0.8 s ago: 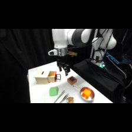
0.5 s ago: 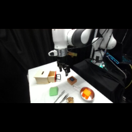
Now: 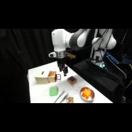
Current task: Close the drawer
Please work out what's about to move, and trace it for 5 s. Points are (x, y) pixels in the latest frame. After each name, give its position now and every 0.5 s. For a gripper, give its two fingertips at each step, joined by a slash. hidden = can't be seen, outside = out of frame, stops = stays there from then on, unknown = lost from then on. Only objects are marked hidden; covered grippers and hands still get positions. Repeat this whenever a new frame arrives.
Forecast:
wooden drawer with red front: (52, 77) (52, 77) (52, 77) (52, 77) (52, 77) (52, 77) (52, 76) (50, 76) (48, 76) (46, 77) (45, 77)
gripper: (61, 71)/(65, 76) (61, 71)/(63, 76) (60, 73)/(61, 77) (59, 74)/(59, 79) (59, 76)/(59, 80) (58, 77)/(58, 82) (57, 77)/(56, 81) (56, 75)/(55, 80) (53, 76)/(53, 81) (51, 76)/(50, 82) (49, 76)/(48, 81)

